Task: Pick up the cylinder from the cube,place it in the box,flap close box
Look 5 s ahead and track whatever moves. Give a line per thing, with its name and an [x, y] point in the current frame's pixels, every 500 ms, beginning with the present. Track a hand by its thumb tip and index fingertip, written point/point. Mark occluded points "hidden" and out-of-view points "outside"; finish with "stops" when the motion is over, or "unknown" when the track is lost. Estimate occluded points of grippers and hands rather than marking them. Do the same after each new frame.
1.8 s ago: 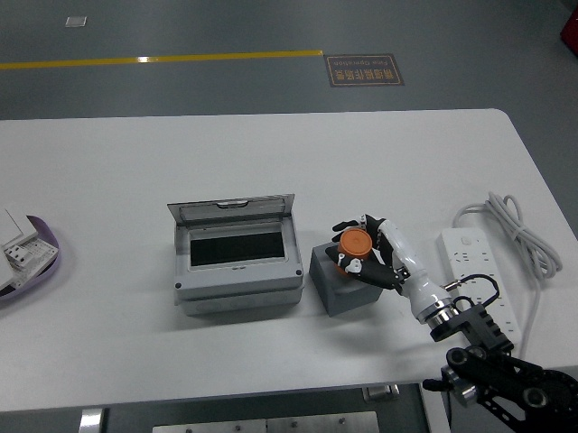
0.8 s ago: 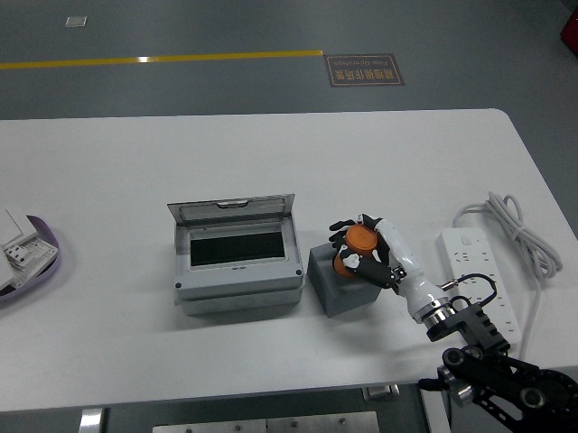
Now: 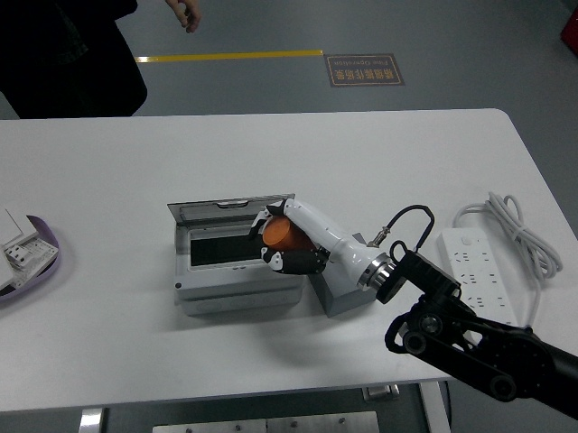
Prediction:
orange cylinder: [290, 237] [278, 240] [264, 242] [256, 237] [253, 233] [248, 234] [243, 242] [238, 252] [239, 255] [243, 256] [244, 256]
transparent hinged box lid: [232, 210] [232, 208] [232, 208] [232, 206] [232, 201] [232, 198] [232, 198] [232, 198] [232, 200] stops
black and white robot hand: [264, 251]/[250, 237] [257, 255]/[243, 241] [244, 258]/[231, 244] [235, 252]/[222, 239] [232, 249]/[219, 236] [226, 249]/[214, 237] [221, 256]/[204, 240] [213, 268]/[193, 232] [211, 247]/[199, 199] [205, 211]/[200, 165] [215, 211]/[212, 172]
human hand on the left: outside outside outside [187, 168]/[168, 207] [192, 174]/[171, 216] [200, 180]/[174, 226] stops
human hand on the right: [184, 25]/[190, 32] [311, 88]/[319, 91] [335, 114]/[333, 121] [287, 147]/[302, 170] [265, 172]/[298, 206] [264, 176]/[297, 213] [265, 176]/[297, 218] stops

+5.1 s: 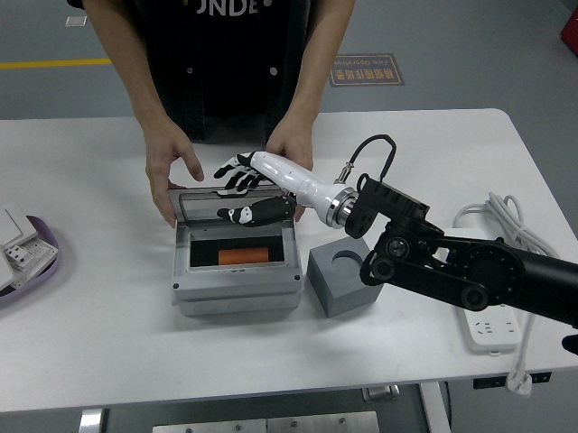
transparent hinged box lid: [232, 204] [236, 244] stops
black and white robot hand: [219, 213]/[215, 176] [217, 264]/[209, 229] [262, 212]/[259, 180] [348, 168]/[351, 142] [385, 152]/[389, 132] [405, 142]/[409, 122] [423, 133]/[428, 114] [424, 137]/[431, 117] [425, 138]/[432, 119] [423, 138]/[430, 118] [416, 141]/[423, 123]
human hand on the left: [201, 180]/[175, 226] [191, 187]/[152, 229] [77, 89]/[70, 115] outside outside outside outside outside outside outside outside
human hand on the right: [266, 179]/[296, 220] [269, 185]/[308, 222] [240, 115]/[247, 121] outside outside outside outside outside outside outside outside

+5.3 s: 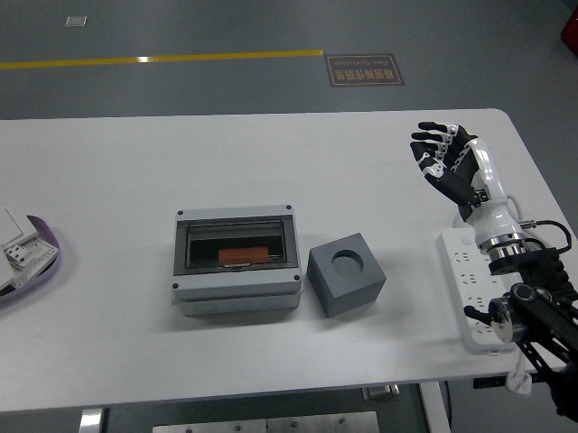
black and white robot hand: [413, 143]/[419, 125] [412, 143]/[417, 125] [419, 135]/[425, 117] [426, 132]/[433, 114] [427, 135]/[433, 117] [427, 137]/[434, 119] [414, 148]/[419, 130] [400, 151]/[405, 132] [402, 150]/[407, 131] [410, 147]/[416, 127] [417, 145]/[424, 126]

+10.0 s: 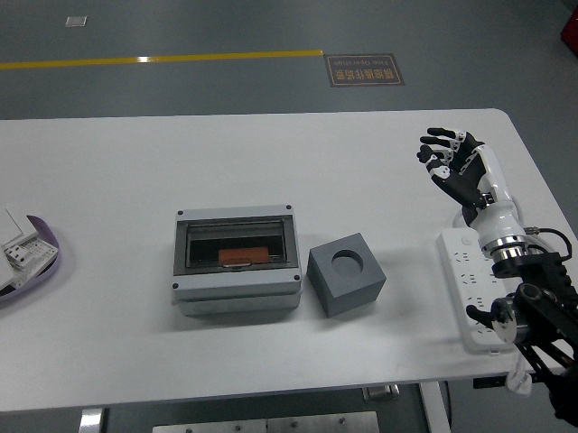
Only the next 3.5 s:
black and white robot hand: [423, 146]/[428, 131] [412, 154]/[416, 139] [389, 159]/[393, 143] [377, 160]/[376, 144] [371, 169]/[370, 148] [367, 171]/[373, 143] [371, 164]/[368, 147] [376, 157]/[356, 155]

